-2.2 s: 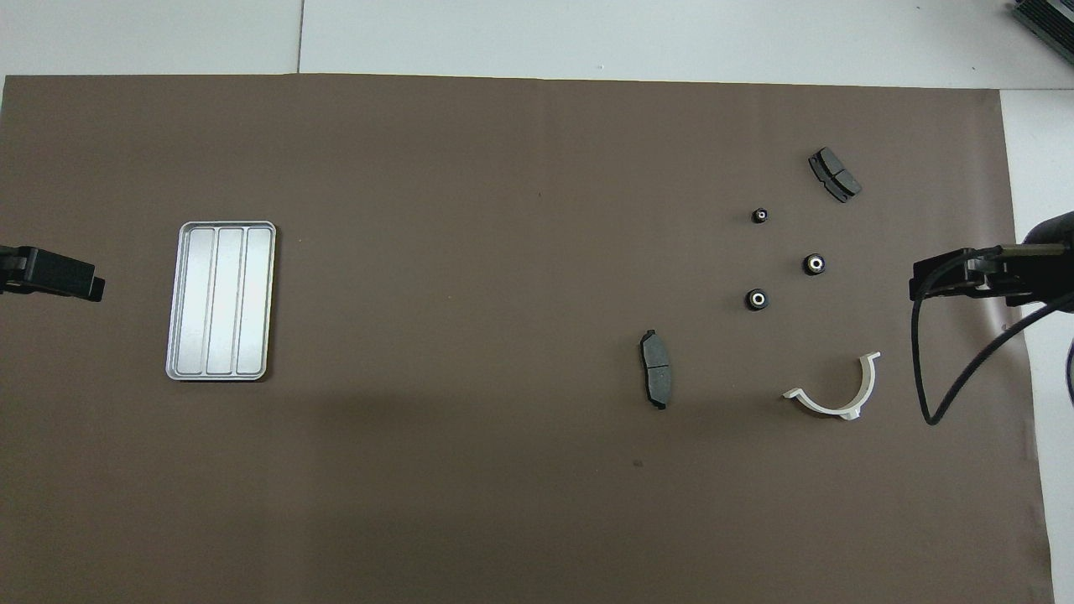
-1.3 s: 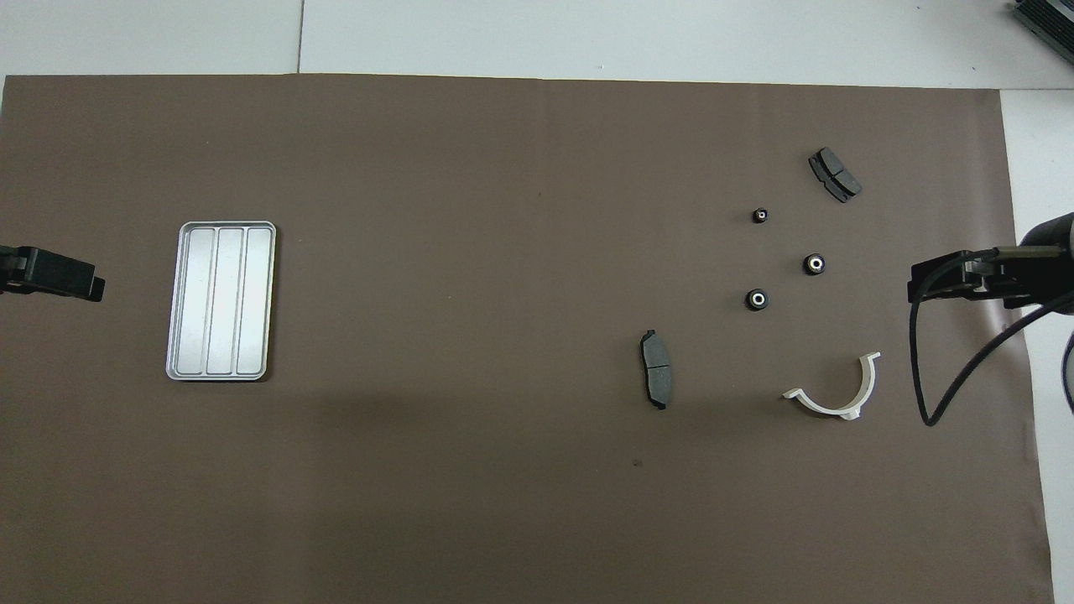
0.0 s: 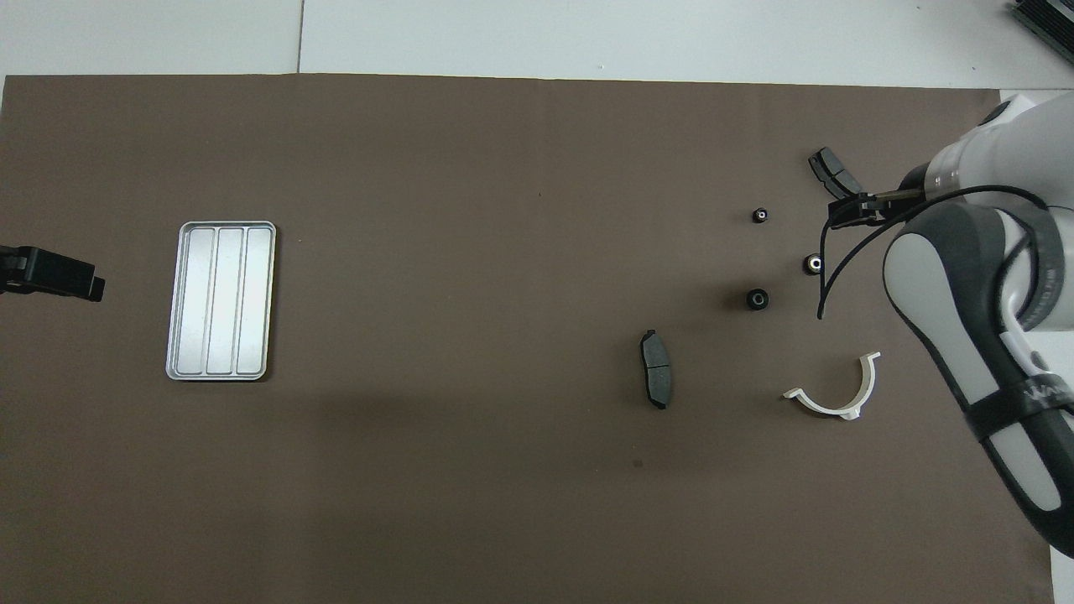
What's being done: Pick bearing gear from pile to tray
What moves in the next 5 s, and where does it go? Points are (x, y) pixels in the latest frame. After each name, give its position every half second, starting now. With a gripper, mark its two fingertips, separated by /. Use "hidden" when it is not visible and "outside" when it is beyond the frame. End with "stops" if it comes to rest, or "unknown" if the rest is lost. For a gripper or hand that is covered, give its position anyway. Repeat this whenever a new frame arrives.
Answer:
black bearing gear: (814, 263) (814, 263) hidden hidden hidden hidden hidden hidden hidden hidden (520, 265)
robot's right gripper: (905, 216)/(836, 220) (858, 243)/(800, 250) (843, 259)/(789, 268) (830, 258)/(794, 264) (824, 259)/(803, 263) (821, 254)/(800, 257) (724, 216)/(701, 214) (574, 247)/(552, 242) (534, 257)/(514, 253) (550, 262)/(506, 253) (673, 212)/(610, 199)

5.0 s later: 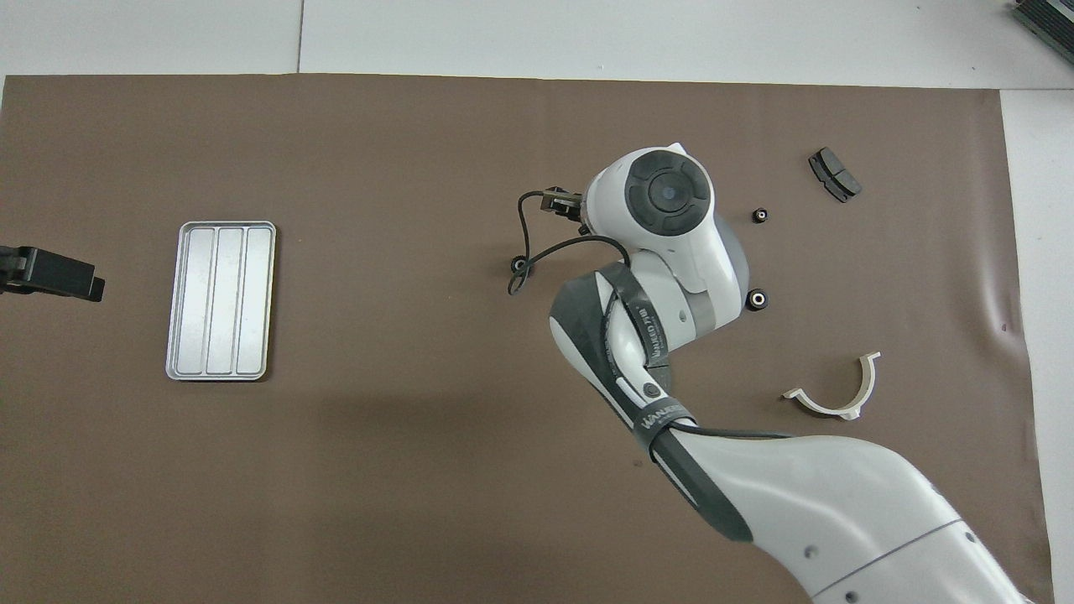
robot's left gripper: (89, 288)/outside (89, 288)/outside (90, 291)/outside (182, 267)/(93, 256) (388, 261)/(314, 252) (492, 283)/(428, 274) (542, 281)/(484, 272) (549, 259)/(491, 251) (544, 264)/(489, 259) (526, 257)/(503, 257) (477, 253)/(454, 255)
robot's right gripper: (680, 211)/(617, 199) (803, 244)/(742, 255) (804, 284)/(749, 301) (791, 287)/(742, 302) (780, 297)/(744, 308) (770, 300)/(750, 306) (768, 298)/(748, 301) (779, 269)/(757, 269) (765, 257)/(743, 258) (760, 259)/(738, 260) (744, 258)/(721, 258)

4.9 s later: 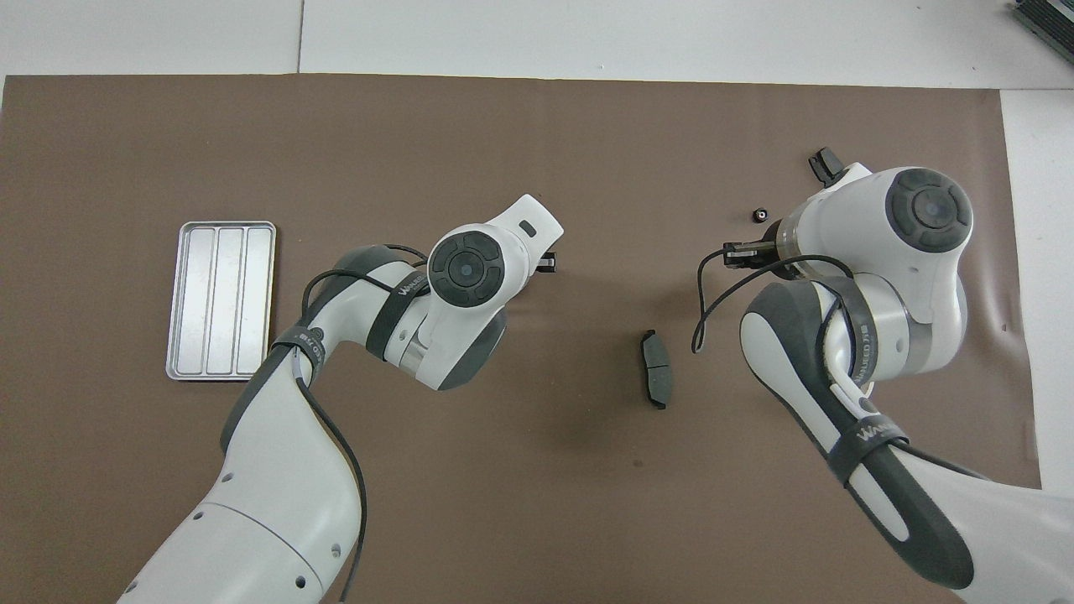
black bearing gear: hidden (332, 255) (232, 279) (209, 318) (199, 332) (198, 332) (198, 332) hidden hidden (198, 332) (198, 332)
robot's left gripper: (500, 259)/(477, 260) (353, 245)/(329, 250) (239, 266)/(216, 273) (221, 314)/(199, 321) (200, 321)/(175, 327) (214, 298)/(152, 312) (311, 253)/(250, 255) (444, 226)/(389, 228) (502, 209)/(453, 210) (522, 242)/(476, 240) (527, 259)/(482, 257)
robot's right gripper: (757, 259)/(735, 260) (632, 248)/(609, 247) (524, 270)/(503, 267) (537, 268)/(495, 263) (679, 206)/(615, 200) (798, 188)/(736, 192) (793, 210)/(737, 215) (775, 217)/(747, 220) (778, 215)/(750, 217) (774, 218)/(751, 220) (772, 218)/(759, 219)

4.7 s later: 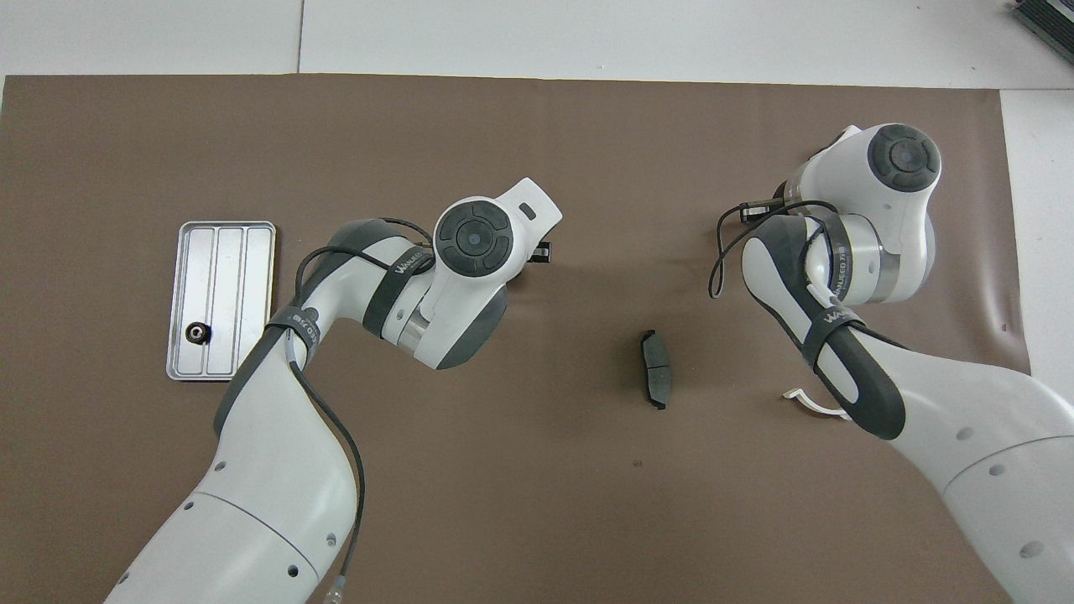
black bearing gear: hidden hidden hidden hidden hidden hidden (298, 252) (225, 250) (207, 256) (208, 258) hidden
robot's left gripper: (524, 250)/(479, 249) (525, 264)/(483, 263) (526, 262)/(489, 262) (525, 265)/(490, 264) (509, 261)/(488, 262) (418, 252)/(396, 256) (305, 245)/(284, 252) (212, 242)/(190, 249) (215, 248)/(193, 253) (222, 241)/(173, 250) (292, 205)/(226, 207)
robot's right gripper: (772, 218)/(758, 219) (765, 212)/(751, 212) (741, 210)/(727, 209) (710, 217)/(696, 215) (713, 216)/(699, 215) (670, 209)/(655, 207) (536, 247)/(522, 242) (526, 255)/(492, 243) (633, 208)/(574, 188) (812, 177)/(741, 166) (977, 211)/(894, 203)

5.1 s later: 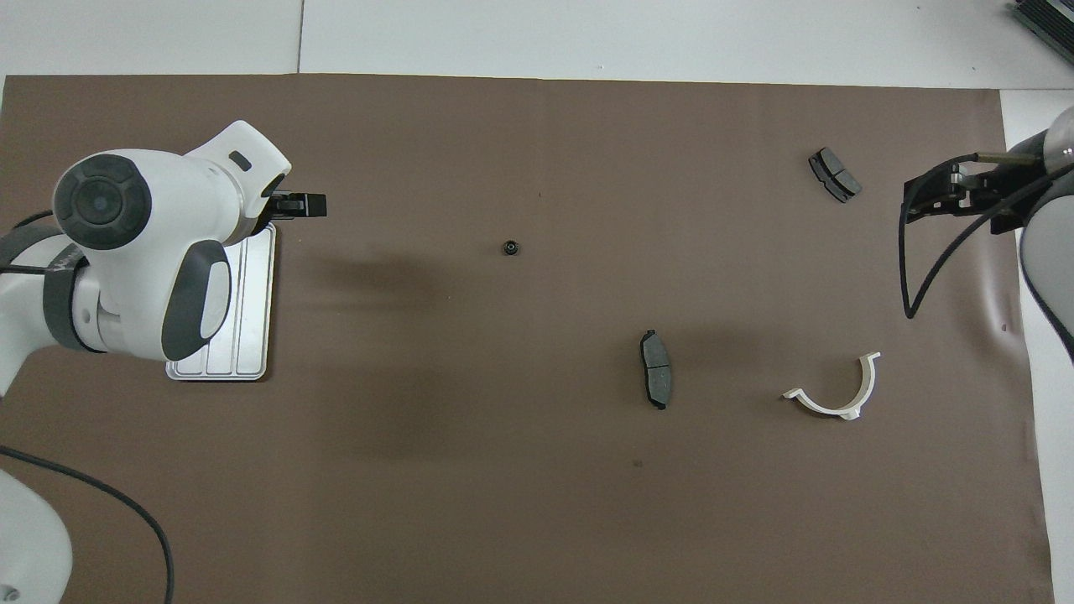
robot's left gripper: (313, 202)/(246, 201) (447, 202)/(382, 199) (504, 206)/(442, 204) (511, 208)/(458, 208) (534, 235)/(490, 234) (529, 242)/(489, 242) (514, 243)/(500, 244) (462, 232)/(447, 234) (320, 251)/(305, 254) (235, 272)/(219, 275) (237, 286)/(222, 289)
robot's right gripper: (996, 224)/(910, 215) (1019, 270)/(928, 261) (1008, 274)/(918, 264) (999, 274)/(908, 266) stops

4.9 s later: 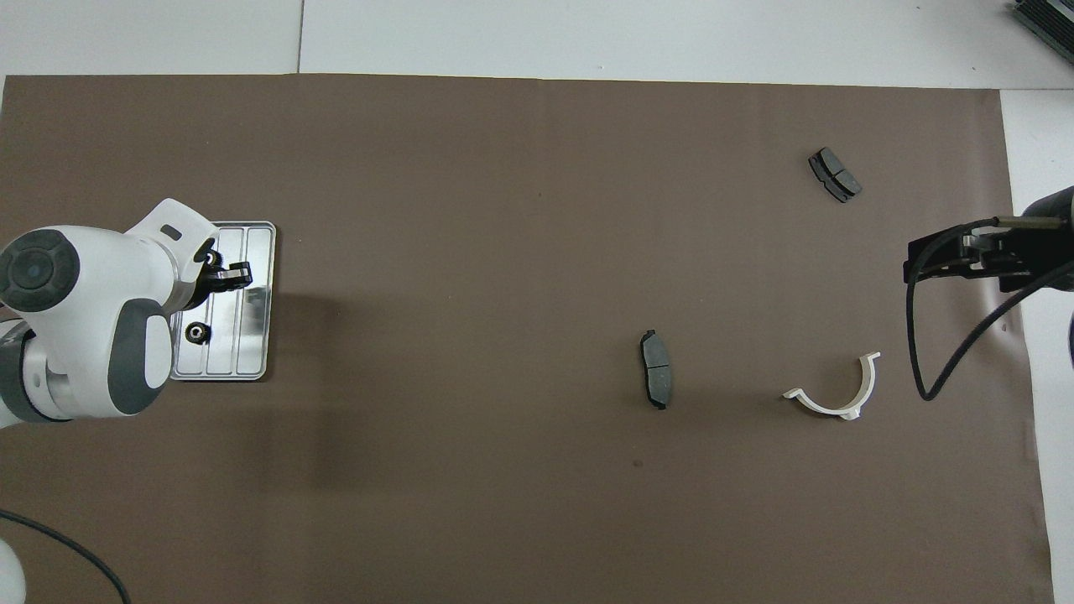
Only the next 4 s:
robot's left gripper: (237, 283)/(222, 286) (236, 289)/(212, 293) (246, 272)/(183, 280) (190, 238)/(113, 237) (100, 218)/(9, 216) (113, 217)/(22, 213) (132, 241)/(41, 234) (113, 264)/(19, 257) (116, 273)/(22, 266)

